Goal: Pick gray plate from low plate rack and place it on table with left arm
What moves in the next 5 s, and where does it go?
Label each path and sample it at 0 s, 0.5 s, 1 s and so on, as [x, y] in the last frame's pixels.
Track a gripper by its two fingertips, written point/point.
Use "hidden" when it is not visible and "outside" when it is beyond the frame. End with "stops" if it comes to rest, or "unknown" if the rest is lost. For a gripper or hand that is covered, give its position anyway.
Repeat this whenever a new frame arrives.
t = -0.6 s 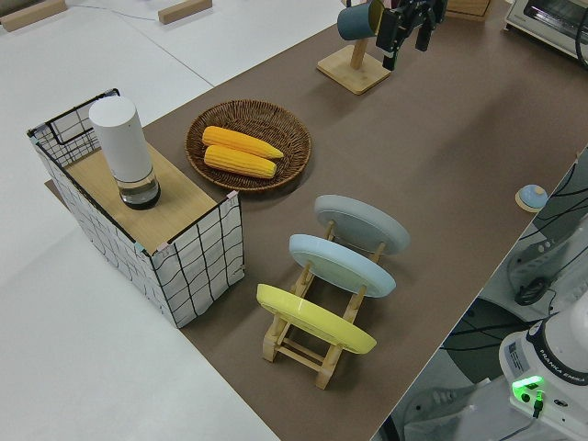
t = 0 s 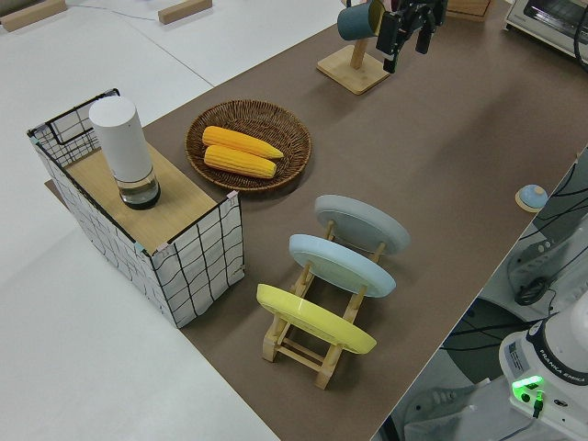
gray plate: [362, 225] [362, 225] [362, 225] [362, 225] [362, 225] [362, 225] [362, 225] [362, 224] [365, 221] [375, 209] [394, 177]
black robot gripper: [389, 71]/[421, 51] [374, 85]/[407, 66] [359, 100]/[393, 80] [344, 116]/[380, 95] [343, 148]/[378, 126] [341, 181]/[375, 158] [344, 198]/[367, 181] [347, 214]/[360, 203] [353, 222]/[357, 215] [366, 204]/[371, 197] [384, 172]/[388, 166]

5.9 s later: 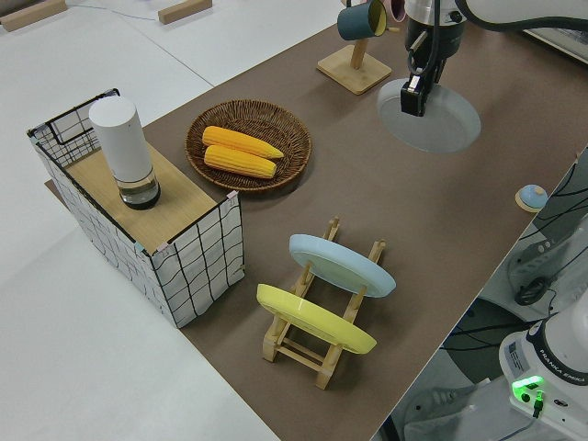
gray plate: [429, 116] [435, 108] hidden hidden hidden hidden hidden [414, 177] stops
black robot gripper: [418, 114]/[422, 107] [421, 115]/[424, 107] [419, 130]/[422, 124] [414, 152]/[416, 146] [409, 171]/[411, 165] [402, 176]/[410, 165] [394, 175]/[410, 158] [387, 174]/[411, 151] [386, 148]/[413, 124] [387, 115]/[417, 91] [389, 83]/[420, 59]

